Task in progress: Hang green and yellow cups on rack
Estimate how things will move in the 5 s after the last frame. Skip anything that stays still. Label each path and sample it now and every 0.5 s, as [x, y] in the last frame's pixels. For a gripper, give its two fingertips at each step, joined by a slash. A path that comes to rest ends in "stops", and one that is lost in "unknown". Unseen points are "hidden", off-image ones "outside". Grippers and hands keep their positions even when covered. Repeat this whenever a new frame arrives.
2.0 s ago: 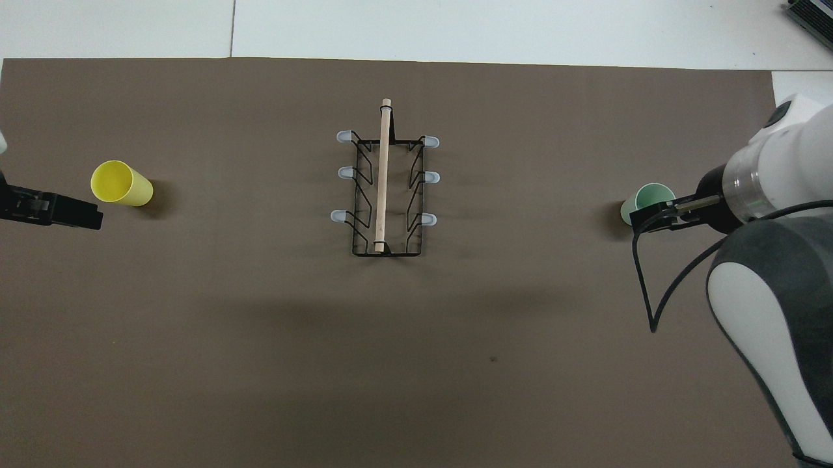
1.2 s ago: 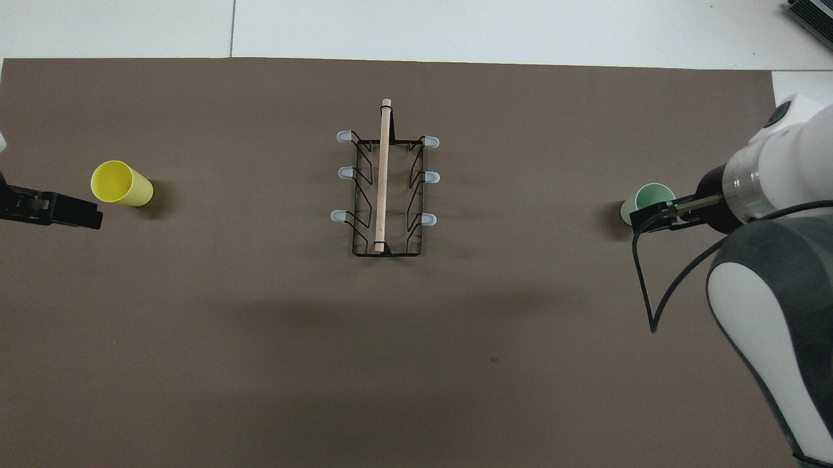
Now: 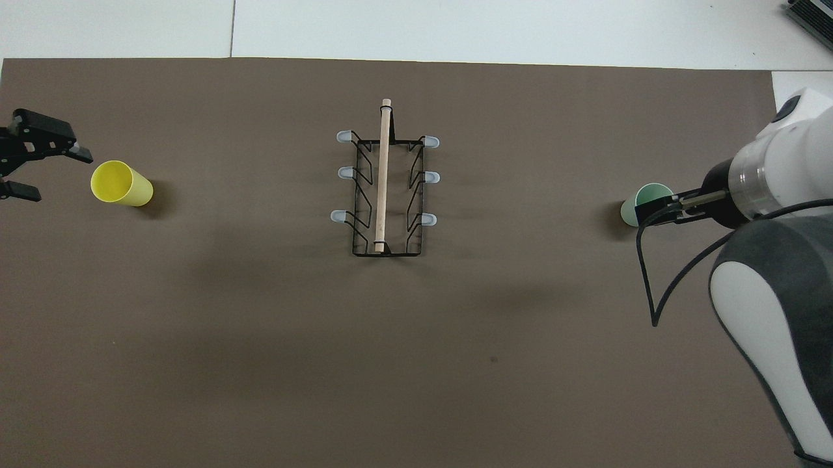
yellow cup: [122, 185] [122, 185] [122, 185] [122, 185] [122, 185] [122, 185] [124, 183] [125, 175] [126, 161] [131, 137] [170, 139]
robot's left gripper: [81, 143]/[40, 186] [80, 128]/[69, 180] [78, 150]/[77, 195] [92, 163]/[91, 207] [83, 165]/[90, 207] [97, 177]/[111, 216] [118, 175]/[141, 210] [128, 160]/[153, 197] [125, 132]/[140, 166] [126, 110]/[128, 147] [178, 114]/[162, 149]
robot's right gripper: [721, 203]/[656, 220] [730, 205]/[683, 251] [711, 201]/[692, 260] [656, 182]/[653, 235] [628, 181]/[632, 230] [608, 183]/[614, 230] [608, 187]/[622, 230] [623, 191]/[638, 233] [625, 196]/[642, 237] [626, 197]/[645, 237] [639, 194]/[657, 234]

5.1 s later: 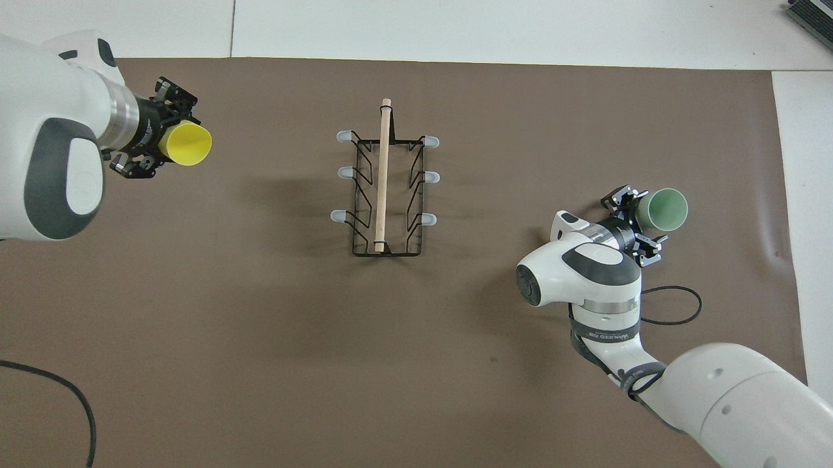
yellow cup: [185, 143] [254, 162] [293, 179] [319, 203] [336, 216] [348, 221] stops
green cup: [661, 211] [666, 212] [668, 213] [659, 212] [633, 207] [599, 199] [541, 195] [505, 193] [497, 189] [510, 192] [481, 204]
robot's left gripper: [195, 122]/[175, 156] [277, 147]/[252, 176] [336, 190]/[306, 213] [351, 203]/[320, 226] [365, 202]/[324, 231] [363, 192]/[318, 221] [321, 167]/[271, 190] [249, 158]/[191, 171] [131, 166]/[69, 167] [93, 195]/[25, 185] [107, 209]/[40, 197]
robot's right gripper: [644, 194]/[662, 234] [648, 192]/[664, 230] [651, 195]/[663, 224] [644, 197]/[649, 228] [619, 191]/[617, 226] [603, 181]/[591, 217] [541, 177]/[524, 212] [501, 176]/[484, 213] [485, 169]/[469, 211] [502, 169]/[486, 214] [481, 175]/[462, 217]

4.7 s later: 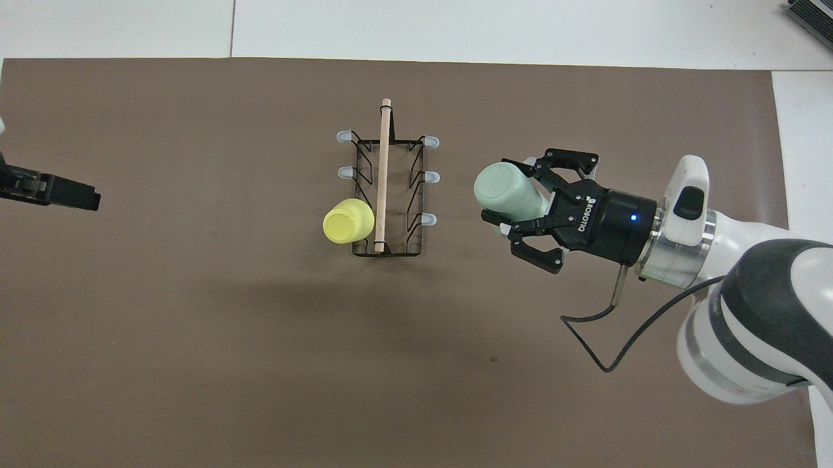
green cup: [510, 192] [468, 209] [441, 214] [435, 210] [425, 207] [420, 215] [420, 224] stops
robot's left gripper: [92, 200]/[24, 190] [105, 210]/[37, 199] [112, 209]/[44, 201] stops
robot's right gripper: [501, 168]/[484, 212] [463, 183]/[444, 224] [431, 191]/[412, 229] [430, 186]/[409, 221] [416, 184]/[396, 217] [416, 197]/[396, 229] [424, 198]/[401, 237] [440, 185]/[409, 230] [449, 162]/[421, 216] [489, 161]/[474, 223] [546, 191]/[545, 253]

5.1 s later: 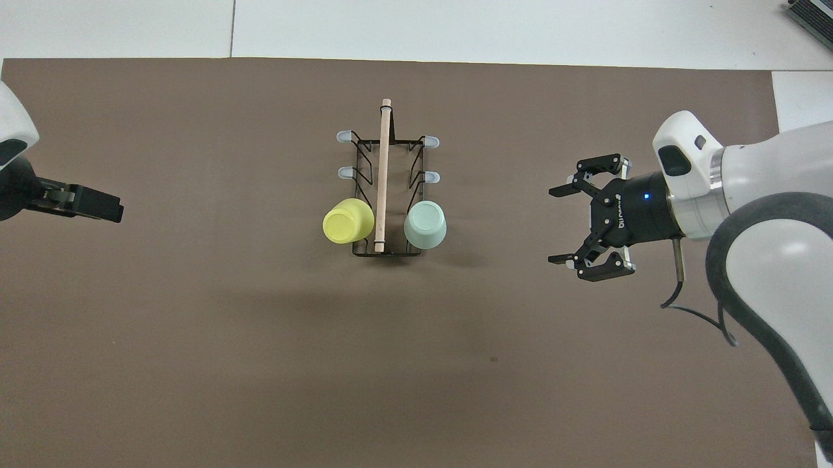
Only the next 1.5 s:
robot's left gripper: [115, 212]/[46, 203] [115, 212]/[46, 203] [116, 212]/[47, 203] [95, 212]/[25, 205]
robot's right gripper: [552, 195]/[551, 256] [593, 215]/[577, 268] [629, 237]/[585, 265] [659, 234]/[610, 253]

